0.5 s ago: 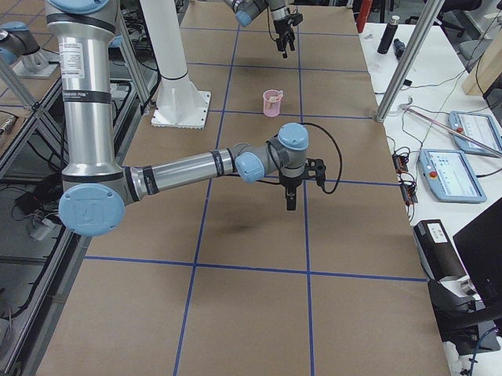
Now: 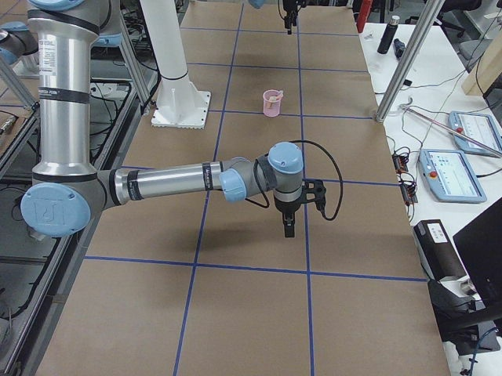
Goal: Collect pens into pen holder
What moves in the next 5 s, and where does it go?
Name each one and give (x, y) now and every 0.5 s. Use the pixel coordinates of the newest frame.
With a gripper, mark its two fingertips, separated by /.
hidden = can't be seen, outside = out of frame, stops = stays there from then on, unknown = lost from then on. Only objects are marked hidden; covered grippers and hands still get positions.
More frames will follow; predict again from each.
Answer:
robot's left gripper: (294, 27)/(289, 35) (292, 9)/(289, 17) (280, 8)/(278, 13) (281, 7)/(279, 12) (284, 4)/(282, 11) (285, 2)/(283, 9) (286, 1)/(284, 8) (282, 1)/(280, 8) stops
robot's right gripper: (288, 211)/(290, 235) (289, 225)/(290, 251) (291, 225)/(291, 251) (283, 230)/(283, 257) (282, 230)/(281, 256) (286, 227)/(286, 253) (287, 225)/(290, 251) (283, 229)/(286, 256) stops

